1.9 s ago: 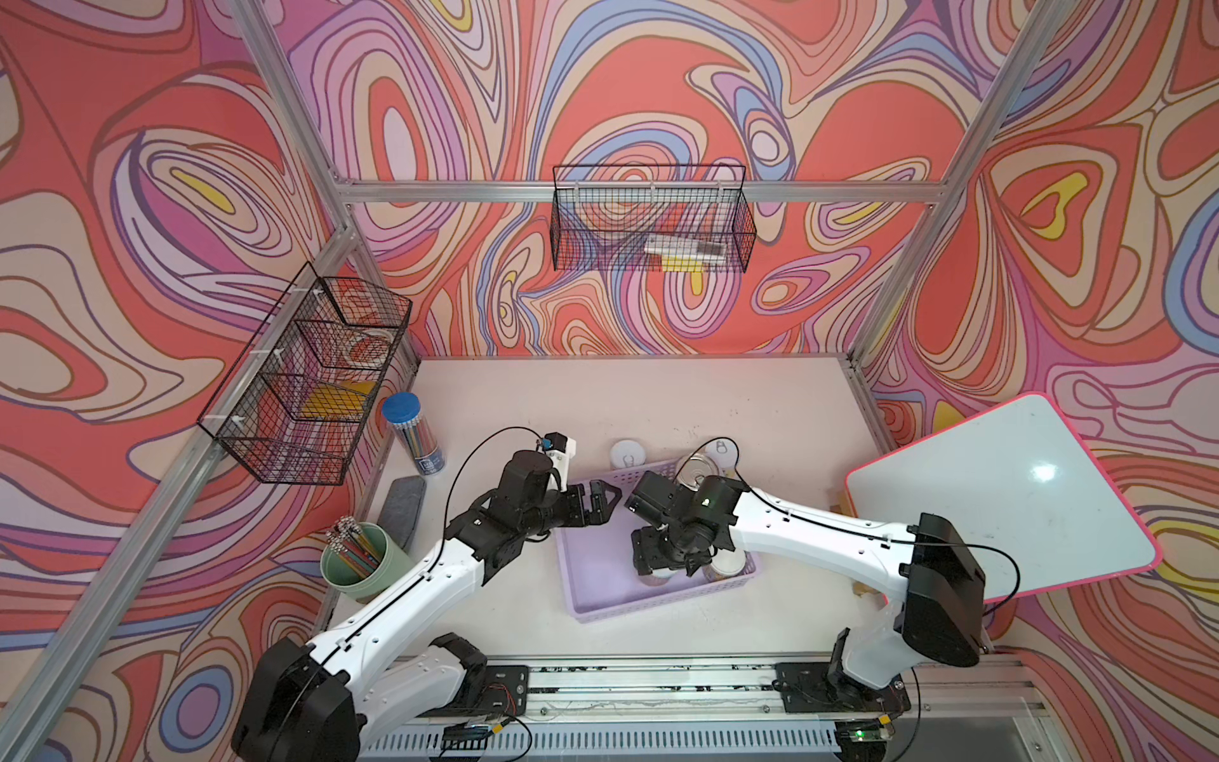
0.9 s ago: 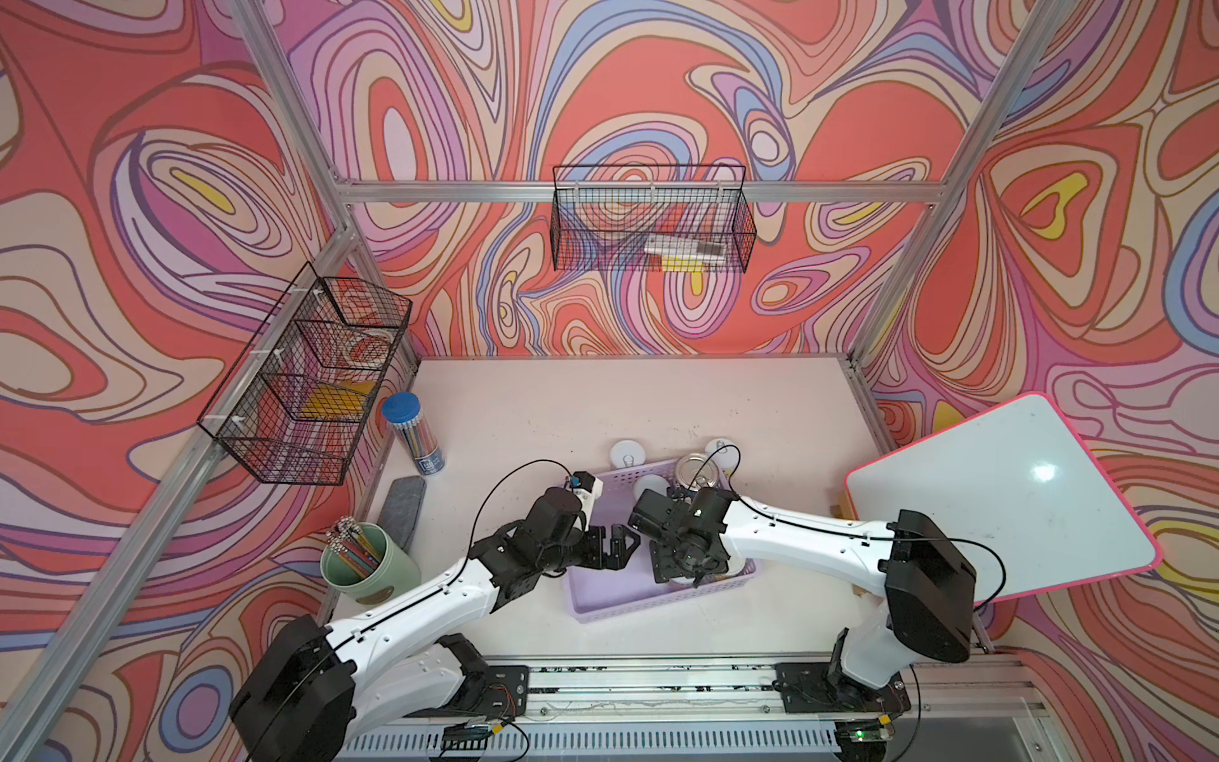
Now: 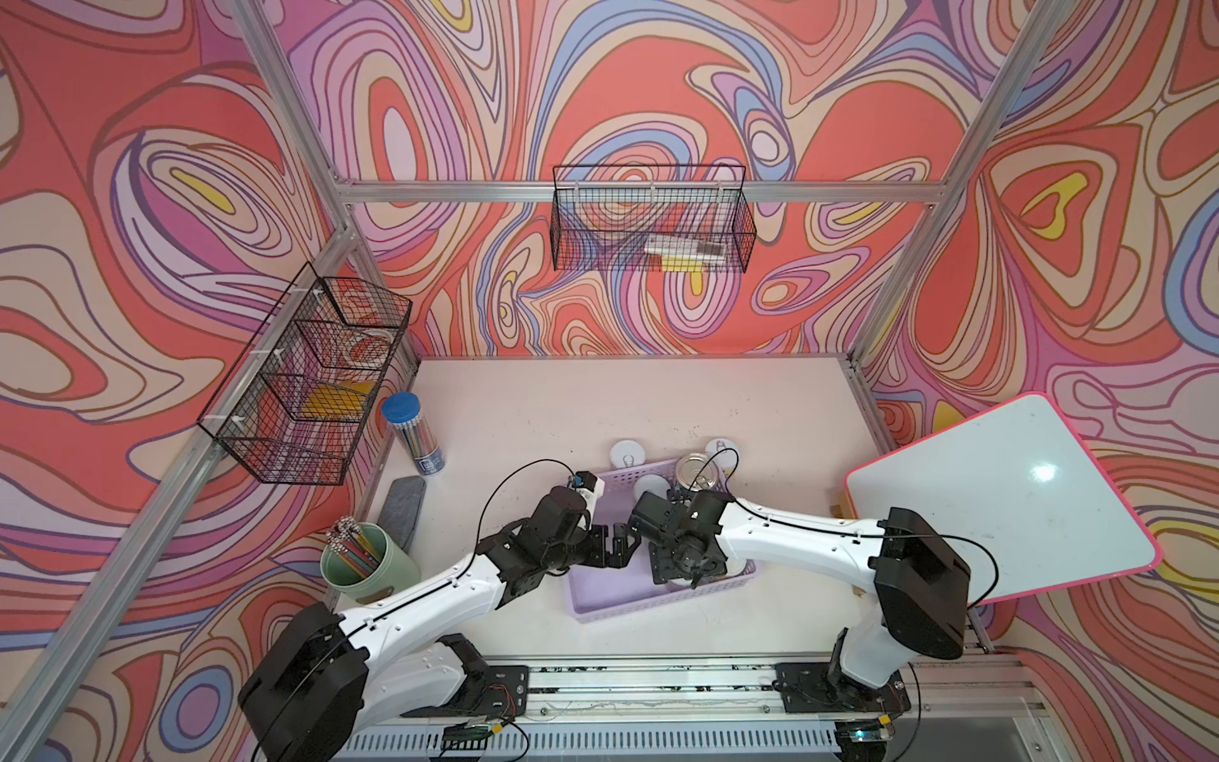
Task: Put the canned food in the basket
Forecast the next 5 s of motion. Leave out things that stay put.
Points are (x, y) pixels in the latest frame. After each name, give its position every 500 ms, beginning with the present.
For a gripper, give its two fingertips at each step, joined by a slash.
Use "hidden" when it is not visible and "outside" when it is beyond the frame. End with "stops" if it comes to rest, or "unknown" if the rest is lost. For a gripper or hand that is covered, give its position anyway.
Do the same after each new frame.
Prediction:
robot's left gripper: (599, 536)/(639, 540) (598, 534)/(639, 538) (589, 498)/(635, 508) (600, 480)/(647, 491) (607, 460)/(654, 470) (605, 443)/(651, 450) (610, 447)/(654, 456) (606, 453)/(648, 461) stops
robot's right gripper: (663, 570)/(703, 565) (659, 567)/(704, 562) (660, 522)/(706, 517) (671, 476)/(713, 473) (676, 445)/(713, 443) (676, 447)/(711, 446) (685, 458)/(719, 458) stops

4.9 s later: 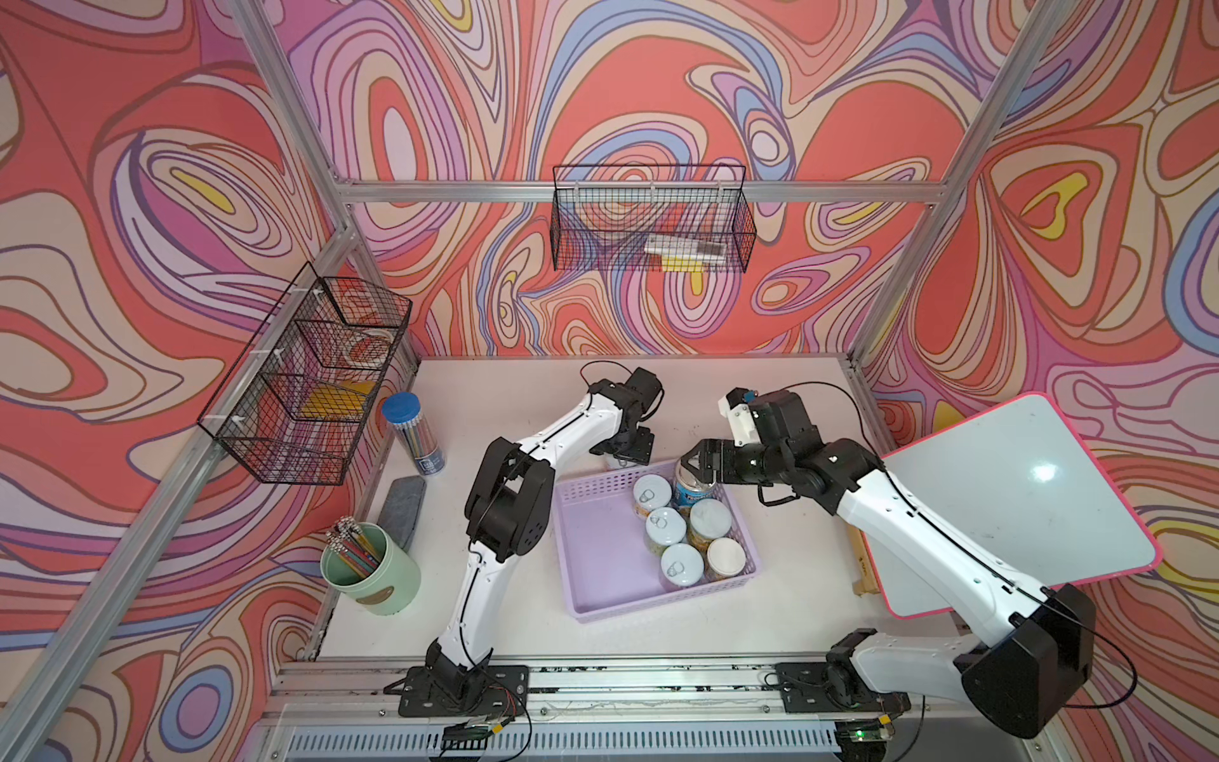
pink can: (621, 457) (617, 450) (600, 453) (595, 471) (600, 492) (606, 503) (614, 502) stops
robot's left gripper: (607, 451)/(641, 458) (602, 438)/(637, 445) (584, 438)/(621, 446) (569, 467)/(608, 477) (578, 490)/(617, 500) (589, 492)/(627, 499) stops
robot's right gripper: (684, 461)/(719, 463) (668, 463)/(703, 463) (650, 476)/(687, 470) (639, 501)/(676, 492) (656, 511)/(696, 504) (666, 503)/(707, 499) stops

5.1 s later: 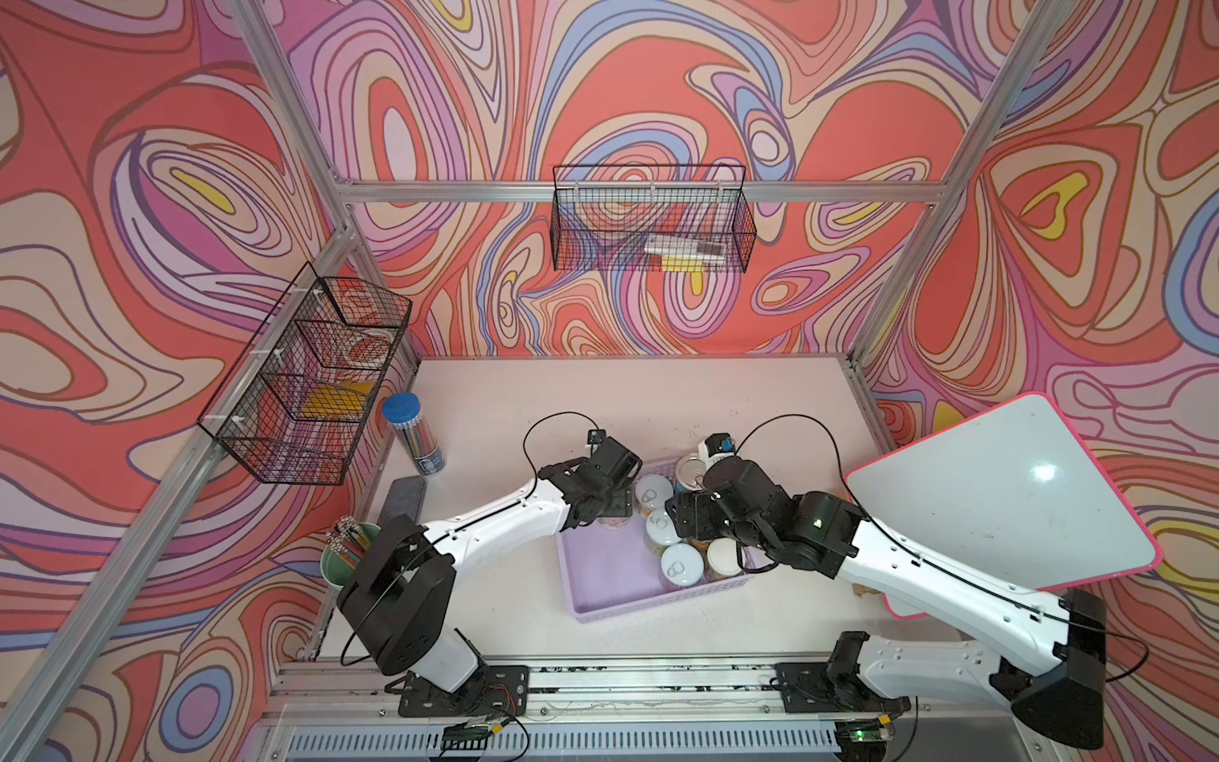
yellow can: hidden hidden hidden hidden (722, 457) (722, 457) (725, 459) (734, 468) (741, 475) (743, 476) (749, 466)
robot's left gripper: (587, 496)/(624, 496) (596, 502)/(622, 501) (596, 498)/(631, 497) (592, 479)/(636, 484) (634, 462)/(680, 483) (669, 445)/(709, 473) (670, 449)/(710, 478) (673, 458)/(712, 486) (676, 463)/(714, 493) (675, 464)/(713, 494) (680, 452)/(719, 482)
robot's right gripper: (668, 505)/(711, 501) (668, 506)/(710, 502) (672, 502)/(716, 498) (706, 448)/(752, 452) (713, 431)/(758, 443) (706, 429)/(749, 441) (708, 442)/(752, 452) (720, 454)/(761, 464) (723, 461)/(760, 473) (725, 463)/(759, 475) (739, 444)/(776, 457)

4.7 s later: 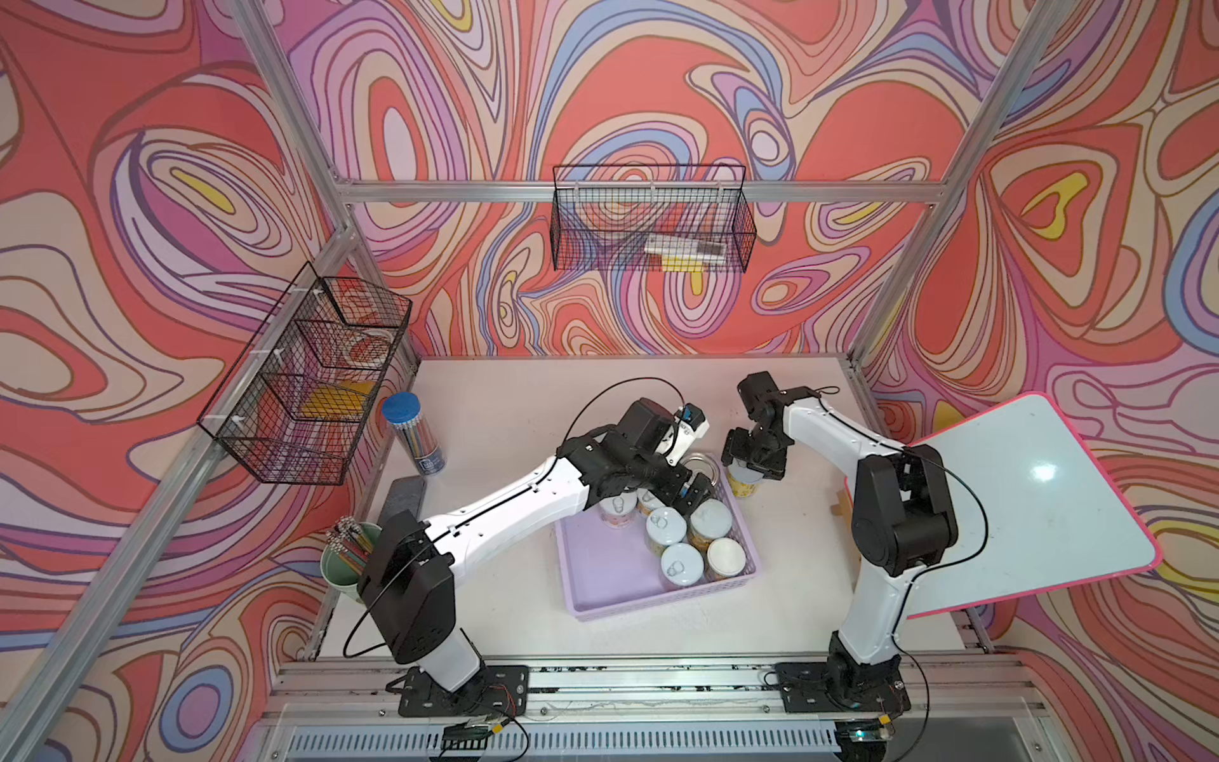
yellow can: (743, 476) (753, 461) (756, 444) (699, 445) (653, 465) (624, 493) (617, 525) (621, 537) stops
robot's left gripper: (675, 464)/(713, 494) (683, 447)/(722, 477) (661, 451)/(701, 476) (620, 459)/(661, 479) (572, 474)/(615, 485) (546, 488)/(586, 486) (549, 485)/(585, 479) (554, 504)/(587, 495) stops
robot's right gripper: (727, 464)/(761, 476) (744, 436)/(781, 449) (740, 427)/(778, 439) (683, 422)/(723, 426) (633, 453)/(673, 449) (604, 480)/(644, 471) (590, 523)/(628, 508) (599, 540)/(633, 519) stops

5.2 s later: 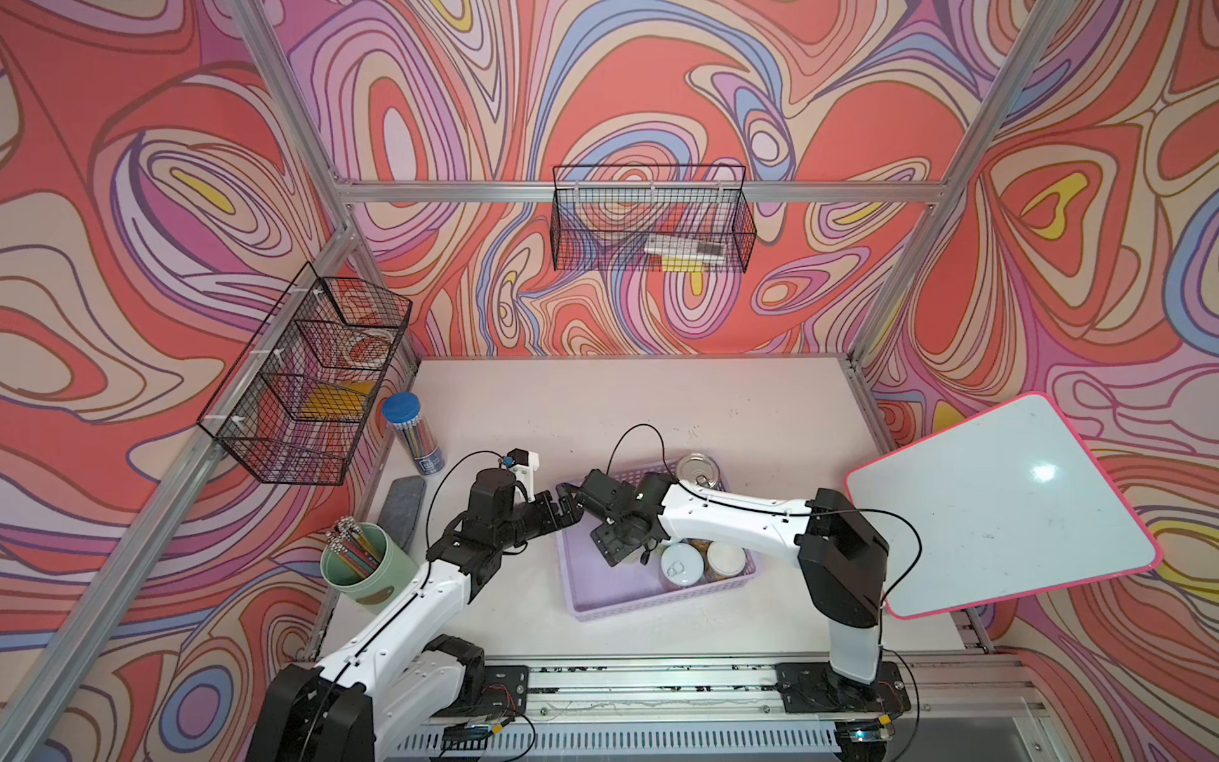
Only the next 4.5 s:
robot's left gripper: (558, 507)/(590, 495) (558, 507)/(590, 494) (557, 503)/(593, 494) (571, 498)/(611, 497) (566, 481)/(611, 485) (538, 472)/(588, 475) (485, 459)/(537, 457) (469, 479)/(517, 479) (462, 470)/(509, 468) (464, 463)/(511, 460)
robot's right gripper: (608, 546)/(640, 524) (609, 541)/(644, 517) (605, 542)/(641, 518) (612, 530)/(651, 509) (656, 479)/(697, 469) (713, 446)/(757, 446) (754, 419)/(805, 423) (766, 442)/(814, 447) stops

